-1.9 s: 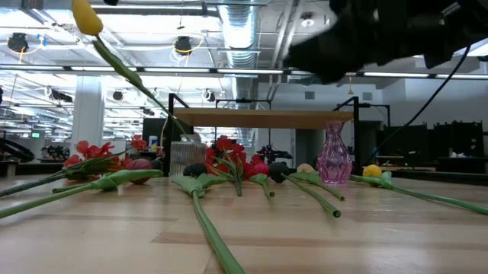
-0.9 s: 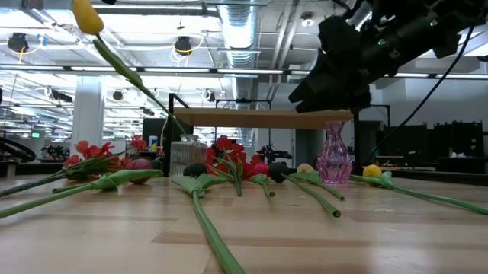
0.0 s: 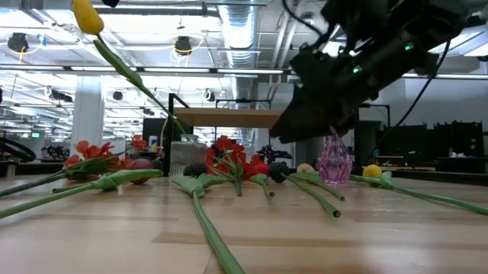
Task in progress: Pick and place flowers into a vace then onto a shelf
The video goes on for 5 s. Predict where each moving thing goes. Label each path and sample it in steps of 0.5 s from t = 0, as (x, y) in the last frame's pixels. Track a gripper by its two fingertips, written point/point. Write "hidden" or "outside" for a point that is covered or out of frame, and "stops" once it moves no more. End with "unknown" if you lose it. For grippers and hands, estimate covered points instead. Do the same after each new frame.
robot's right gripper: (272, 136)/(280, 141) (269, 172)/(279, 173) (269, 172)/(279, 173) (273, 168)/(284, 169) (283, 168)/(294, 166) (284, 169)/(295, 167) (284, 169)/(295, 167) (283, 169)/(295, 168) (280, 167)/(292, 167) (281, 167)/(293, 167) (281, 179)/(291, 178)

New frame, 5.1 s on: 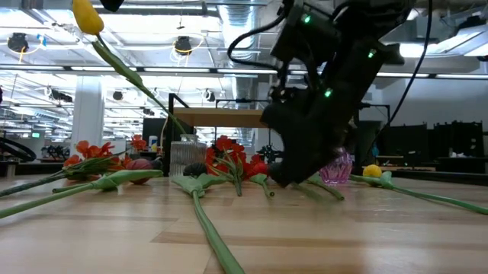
black tulip with green stem: (296, 183) (316, 185) (335, 187) (334, 178) (331, 138) (300, 68) hidden hidden hidden (215, 19) (214, 20)
red flower bunch: (233, 162) (228, 162) (223, 163) stops
pink-red tulip with green stem: (262, 178) (252, 179) (242, 180) stops
peach tulip with green stem: (317, 180) (331, 182) (345, 183) stops
robot's left gripper: outside outside outside outside outside outside outside outside outside (148, 3)/outside outside
robot's right gripper: (283, 187)/(294, 186) (287, 189)/(294, 188) (292, 184)/(293, 184) (288, 176)/(289, 176) (278, 128)/(278, 129) (244, 29)/(244, 29) outside outside outside outside outside

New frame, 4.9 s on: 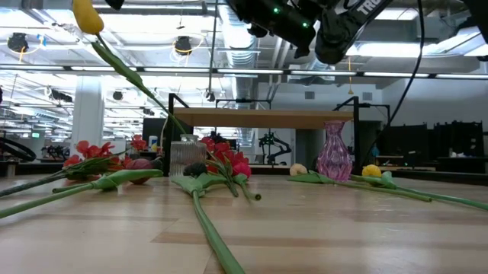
black tulip with green stem: (215, 21) (211, 17) (204, 14) (191, 18) hidden hidden (225, 18) (207, 32) (204, 35) (205, 37) (199, 43)
robot's right gripper: outside outside (201, 9)/(201, 9) (194, 22)/(194, 22) (246, 6)/(246, 6) outside (222, 2)/(222, 2) (205, 6)/(205, 6) (202, 11)/(202, 11) (205, 18)/(205, 18) (199, 14)/(199, 14)

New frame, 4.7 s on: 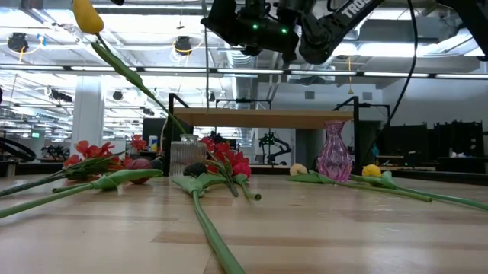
black tulip with green stem: (207, 39) (195, 46) (188, 51) (188, 52) (188, 52) (187, 54) (188, 50) (188, 49) (189, 49) (188, 51) (185, 50)
robot's right gripper: (204, 20)/(204, 20) (193, 23)/(193, 23) (187, 31)/(187, 31) (186, 32)/(186, 32) (185, 31)/(185, 31) (184, 34)/(184, 34) (185, 30)/(185, 30) (186, 30)/(186, 30) (186, 29)/(186, 29) (185, 28)/(185, 28) (180, 28)/(180, 28)

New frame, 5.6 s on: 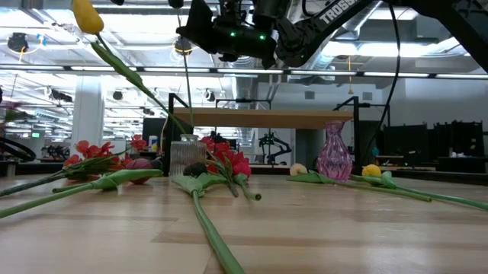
black tulip with green stem: (184, 49) (179, 63) (175, 73) (163, 94) (156, 86) (156, 84) (154, 84) stops
robot's right gripper: (180, 29)/(180, 29) (175, 41)/(175, 41) (171, 46)/(173, 48) (170, 47)/(172, 48) (170, 46)/(172, 48) (174, 30)/(176, 32) (201, 1)/(202, 4) (252, 18)/(253, 20) (285, 24)/(285, 26) (302, 40)/(302, 42) (320, 79)/(319, 80)

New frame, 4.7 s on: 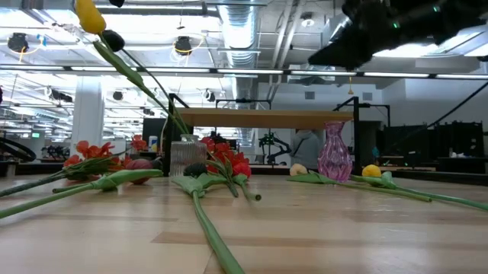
robot's left gripper: outside outside (153, 1)/outside outside outside outside outside outside outside stops
robot's right gripper: (310, 60)/(309, 61) (324, 89)/(322, 89) (344, 110)/(342, 110) (340, 112)/(338, 113) (323, 106)/(322, 108) (279, 64)/(279, 67) (211, 57)/(212, 59) (173, 73)/(174, 75) (161, 59)/(163, 62) (157, 50)/(159, 53) (158, 43)/(162, 46)

